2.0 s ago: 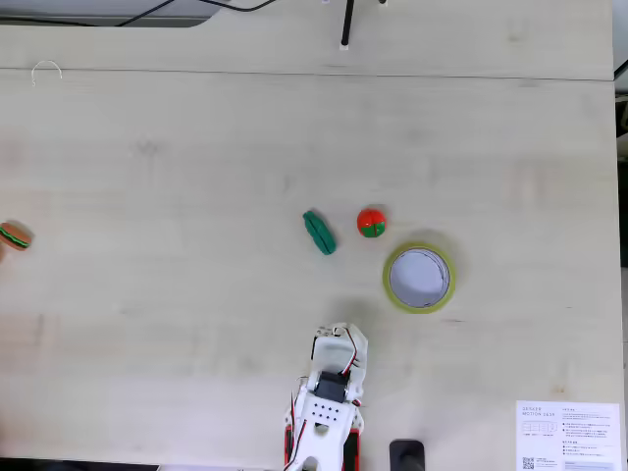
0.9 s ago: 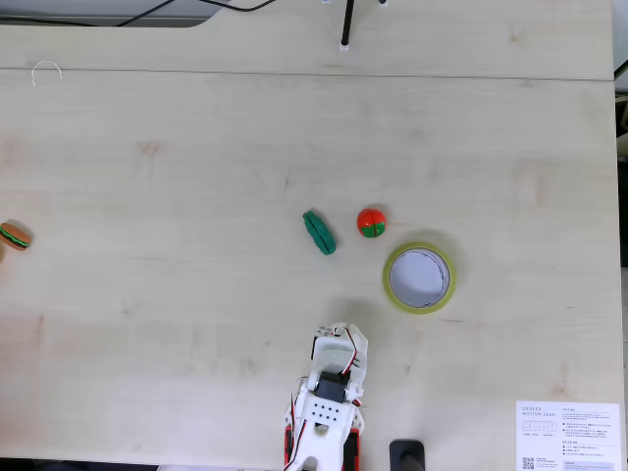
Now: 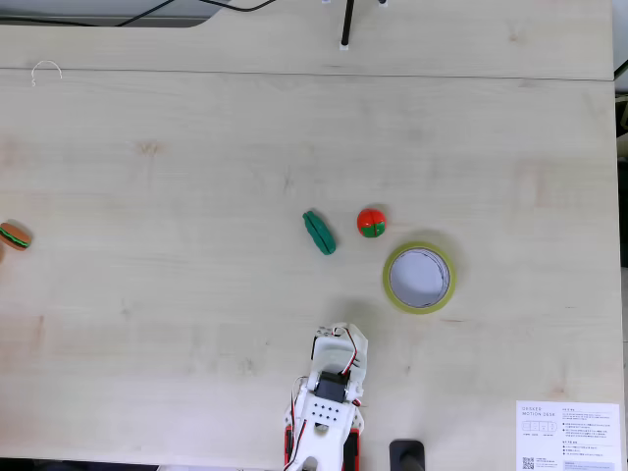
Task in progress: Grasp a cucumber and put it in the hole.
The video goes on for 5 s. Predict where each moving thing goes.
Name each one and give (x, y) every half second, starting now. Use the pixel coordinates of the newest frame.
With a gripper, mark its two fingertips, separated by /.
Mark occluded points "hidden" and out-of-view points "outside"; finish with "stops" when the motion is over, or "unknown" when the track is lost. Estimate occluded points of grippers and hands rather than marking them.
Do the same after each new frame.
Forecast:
gripper: (353, 333)/(353, 333) (353, 333)/(353, 333) (354, 331)/(354, 331) (364, 298)/(358, 296) (375, 265)/(366, 262) (364, 231)/(339, 230) (335, 235)/(307, 251) (325, 231)/(295, 249) (331, 230)/(301, 248) (337, 225)/(311, 239) (337, 227)/(313, 238)

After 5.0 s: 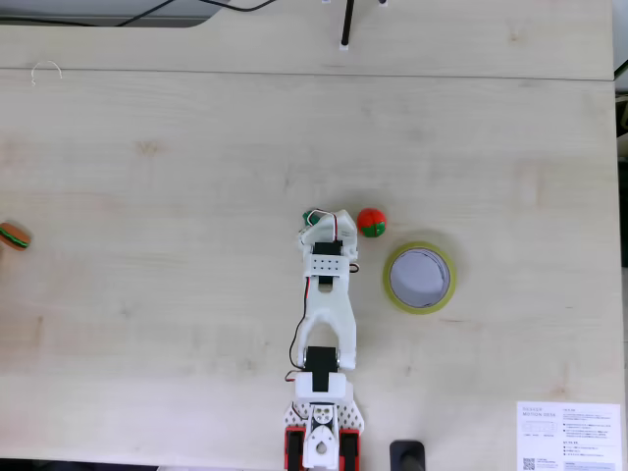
green toy cucumber: (319, 233) (319, 233) (320, 233) (325, 231) (334, 226) (343, 222) (405, 234) (438, 244) (439, 253) (432, 264) (425, 274)
gripper: (337, 227)/(313, 238) (337, 235)/(319, 242) (336, 249)/(325, 254) (335, 252)/(324, 256) (334, 250)/(323, 253) (355, 232)/(342, 233) (422, 243)/(409, 239) (455, 267)/(443, 261) (460, 261)/(416, 237) (460, 263)/(403, 232) (446, 252)/(387, 222)

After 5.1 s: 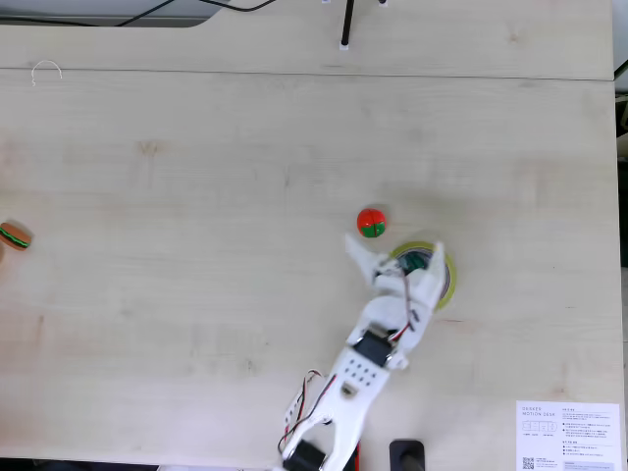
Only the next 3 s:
gripper: (437, 252)/(378, 224) (389, 261)/(343, 246) (358, 289)/(324, 281) (355, 303)/(339, 299) (351, 318)/(350, 318) (348, 331)/(348, 331) (348, 331)/(348, 331)

